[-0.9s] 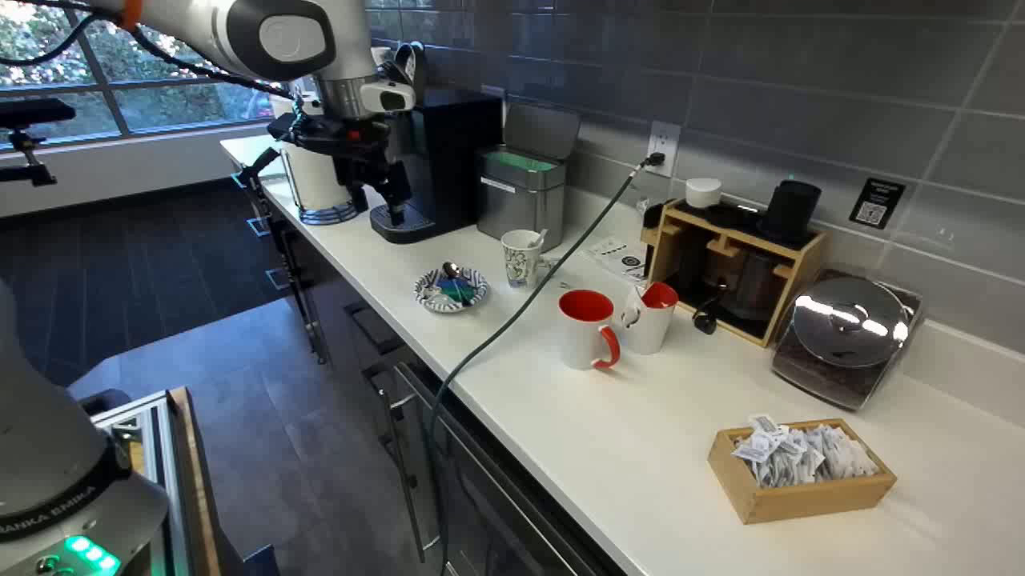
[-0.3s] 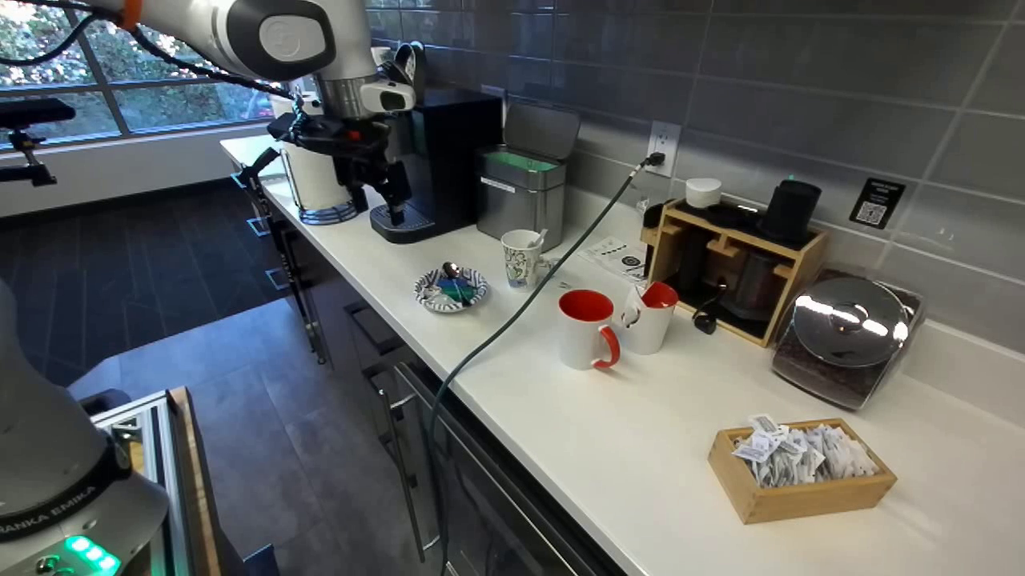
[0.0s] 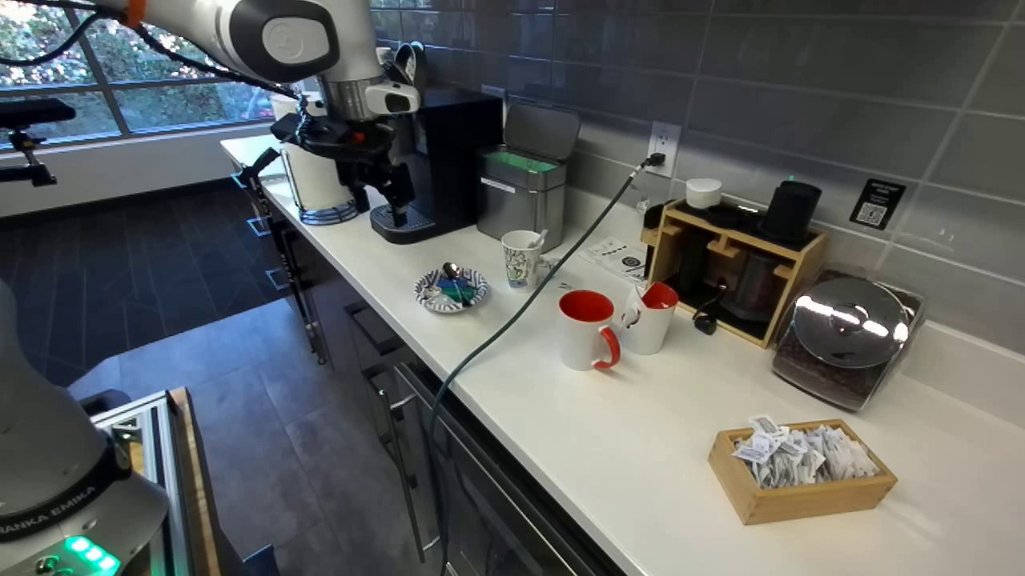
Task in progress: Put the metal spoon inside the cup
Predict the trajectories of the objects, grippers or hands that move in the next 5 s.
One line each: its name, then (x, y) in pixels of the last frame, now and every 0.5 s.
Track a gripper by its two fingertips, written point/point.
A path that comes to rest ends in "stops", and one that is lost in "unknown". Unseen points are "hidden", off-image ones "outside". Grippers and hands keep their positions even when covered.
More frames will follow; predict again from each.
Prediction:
gripper: (401, 225)/(367, 213) (442, 277)/(410, 244) (441, 302)/(421, 261) (449, 307)/(432, 265) (474, 328)/(467, 283) (476, 322)/(474, 282) (471, 315)/(469, 278) (475, 308)/(468, 265) (463, 307)/(456, 269) (467, 316)/(461, 282) (465, 312)/(463, 301)

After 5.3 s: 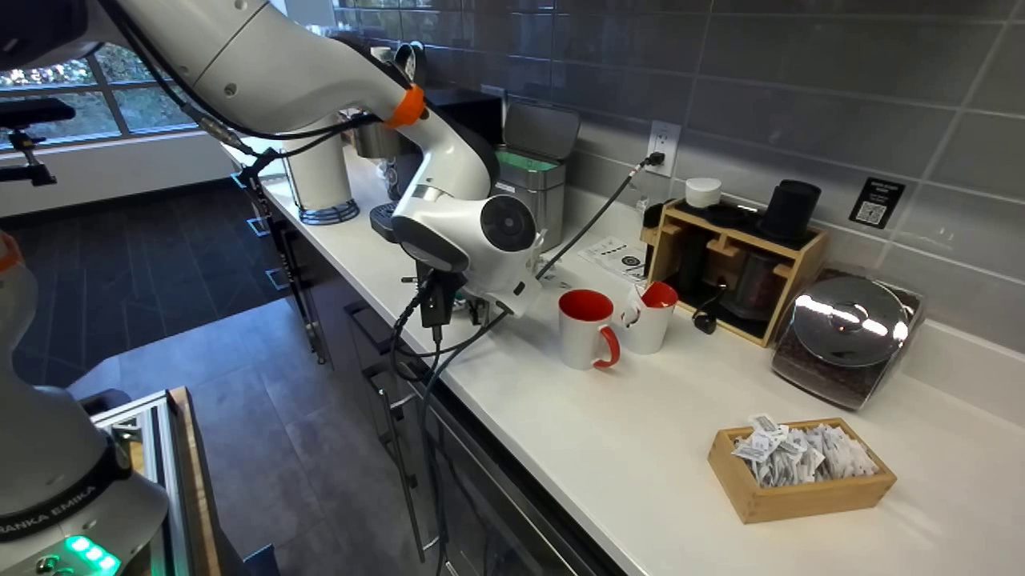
metal spoon: hidden hidden hidden hidden hidden (565, 253) (565, 283) (570, 298) (579, 308) (588, 318) (589, 320)
gripper: (469, 308)/(467, 299) (472, 283)/(472, 278) (454, 249)/(453, 247) (480, 243)/(480, 241) (537, 233)/(536, 231) (566, 251)/(566, 249) (566, 281)/(566, 279) (565, 296)/(566, 294) (570, 297)/(572, 283) (558, 304)/(562, 265) (473, 326)/(467, 284)

